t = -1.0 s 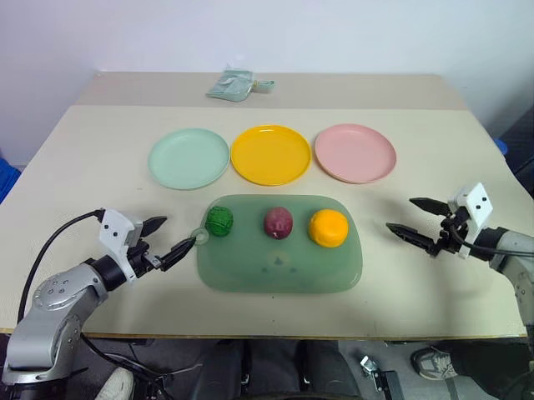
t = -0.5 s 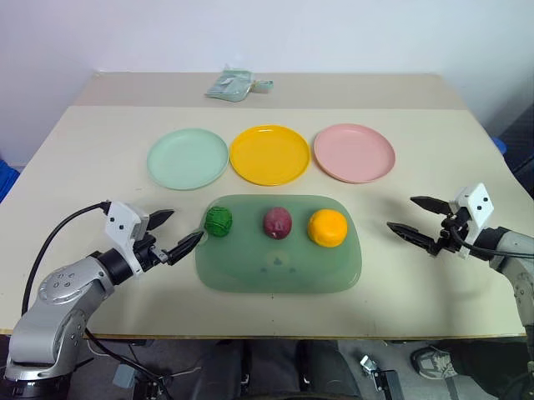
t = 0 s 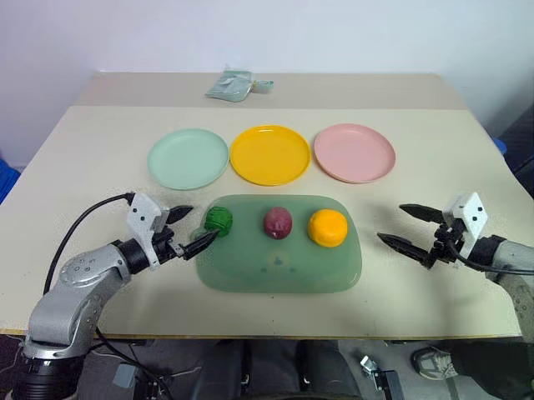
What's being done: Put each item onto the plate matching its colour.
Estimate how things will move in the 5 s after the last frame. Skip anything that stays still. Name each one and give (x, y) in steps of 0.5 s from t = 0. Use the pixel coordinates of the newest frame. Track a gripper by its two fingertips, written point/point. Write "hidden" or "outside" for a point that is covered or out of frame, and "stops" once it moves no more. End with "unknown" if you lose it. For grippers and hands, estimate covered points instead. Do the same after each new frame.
green round vegetable: (219, 221) (219, 221) (214, 208) (182, 145) (212, 142) (217, 148) (217, 149) (217, 149) (212, 150) stops
purple-red round fruit: (278, 223) (278, 223) (278, 223) (283, 223) (283, 223) (279, 223) (277, 223) (326, 159) (355, 157) (357, 162) (357, 162)
orange: (328, 227) (328, 227) (328, 227) (334, 228) (334, 228) (329, 228) (328, 227) (328, 227) (326, 227) (324, 225) (308, 194)
left gripper: (194, 207)/(219, 231) (214, 212)/(236, 235) (206, 208)/(226, 217) (173, 143)/(198, 150) (158, 149)/(193, 159) (198, 200)/(223, 227) (213, 216)/(234, 247) (211, 219)/(233, 250) (220, 223)/(241, 257) (234, 232)/(252, 269) (226, 232)/(245, 268)
right gripper: (399, 206)/(376, 233) (385, 210)/(365, 243) (357, 209)/(341, 248) (347, 198)/(330, 235) (339, 203)/(321, 241) (298, 200)/(278, 236) (281, 208)/(266, 233) (330, 145)/(316, 164) (350, 162)/(336, 185) (343, 200)/(327, 233) (320, 176)/(301, 203)

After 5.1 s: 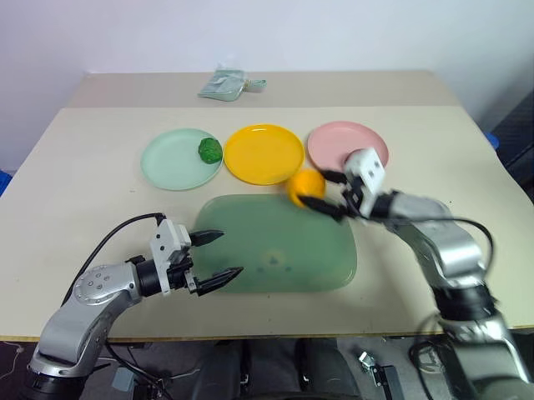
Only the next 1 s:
orange: (305, 188) (275, 157) (271, 157)
left gripper: (224, 233)/(244, 267) (203, 224)/(228, 252) (154, 218)/(185, 239)
right gripper: (315, 172)/(296, 197) (282, 145)/(264, 161) (373, 174)/(350, 202)

